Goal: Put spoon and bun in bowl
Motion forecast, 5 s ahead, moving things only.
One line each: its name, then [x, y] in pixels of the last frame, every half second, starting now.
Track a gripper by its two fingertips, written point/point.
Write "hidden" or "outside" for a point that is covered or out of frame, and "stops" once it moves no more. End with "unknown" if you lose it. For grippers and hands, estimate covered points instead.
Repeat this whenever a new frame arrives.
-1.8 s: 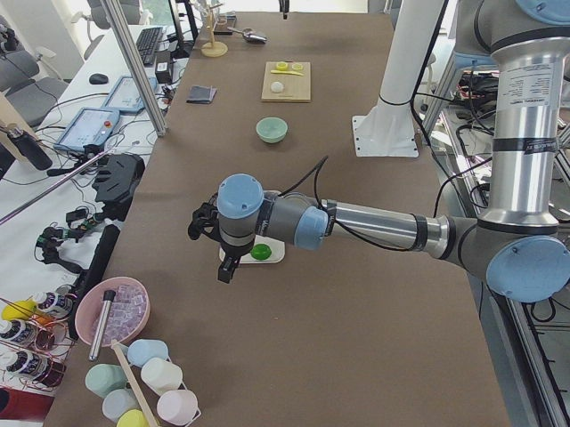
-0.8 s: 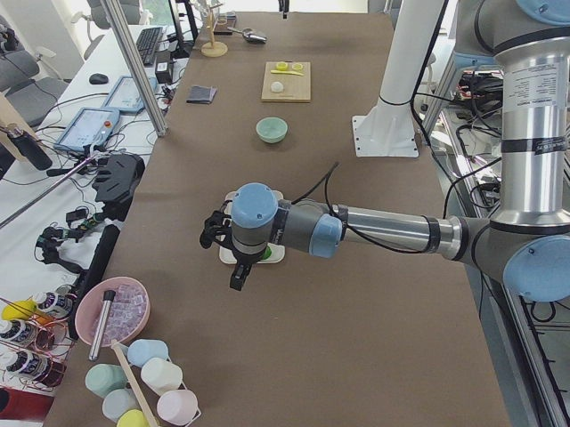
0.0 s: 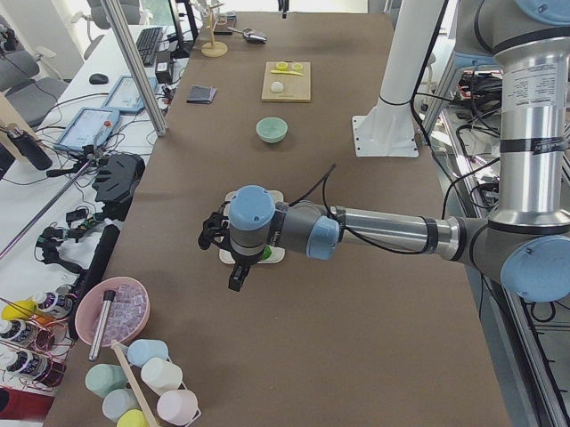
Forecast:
white spoon: hidden hidden hidden [257, 211] [257, 211] [257, 211] [257, 211] [257, 202] [256, 163] [258, 139] [262, 129]
robot's left gripper: [238, 283]/[252, 253] [237, 279]/[251, 250] [230, 256]/[238, 227] [231, 222]/[235, 200] [239, 213]/[242, 194] [245, 215]/[247, 200] [247, 216]/[250, 203] [248, 209]/[249, 206] [244, 168]/[245, 165] [254, 134]/[254, 131] [259, 126]/[259, 123]
robot's right gripper: [285, 17]/[281, 11] [285, 18]/[281, 11] [284, 18]/[279, 11] [279, 29]/[276, 24] [276, 54]/[274, 48] [278, 64]/[277, 58] [277, 66]/[276, 60] [276, 67]/[276, 60] [272, 73]/[272, 66] [271, 86]/[271, 78] [273, 89]/[273, 81]

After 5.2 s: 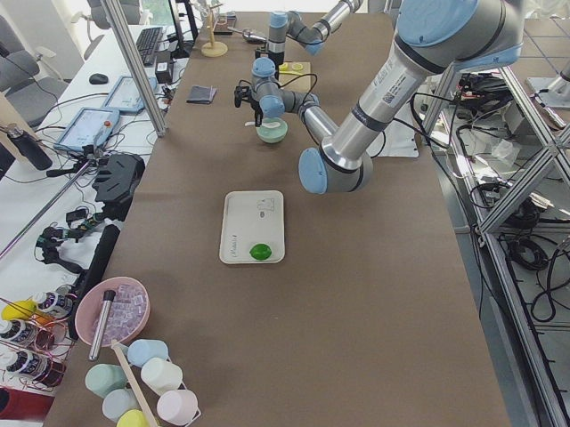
white round bun: hidden hidden hidden hidden [280, 116] [278, 122] [275, 131] stops
robot's left gripper: [258, 126]/[258, 123] [254, 126]/[255, 123] [254, 130]/[255, 114] [244, 127]/[246, 109] [231, 159]/[237, 138] [226, 173]/[233, 151] [227, 176]/[233, 153] [212, 198]/[221, 175] [199, 241]/[215, 217] [225, 277]/[240, 250] [233, 286]/[246, 258]
robot's right gripper: [274, 89]/[274, 81] [275, 89]/[274, 81] [274, 87]/[274, 84] [269, 85]/[269, 83] [274, 108]/[274, 107] [273, 121]/[273, 120] [267, 111]/[271, 105] [268, 59]/[270, 51] [266, 26]/[265, 19] [274, 9]/[271, 2] [280, 9]/[276, 3]

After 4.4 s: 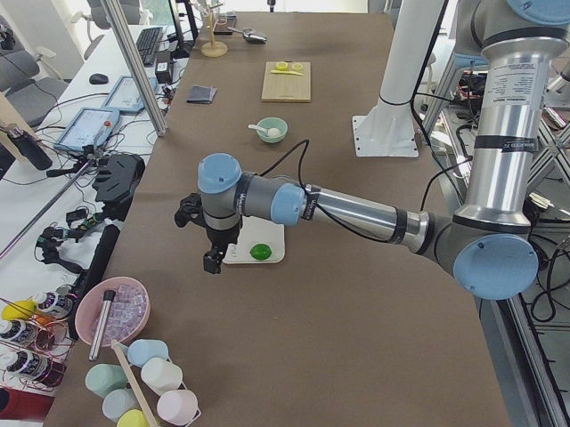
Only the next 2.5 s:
robot's left gripper: [217, 270]/[233, 244] [232, 285]/[246, 257] [234, 286]/[248, 258] [239, 284]/[252, 256] stops
robot's right gripper: [272, 11]/[269, 4] [278, 9]/[275, 2] [284, 11]/[281, 6] stops

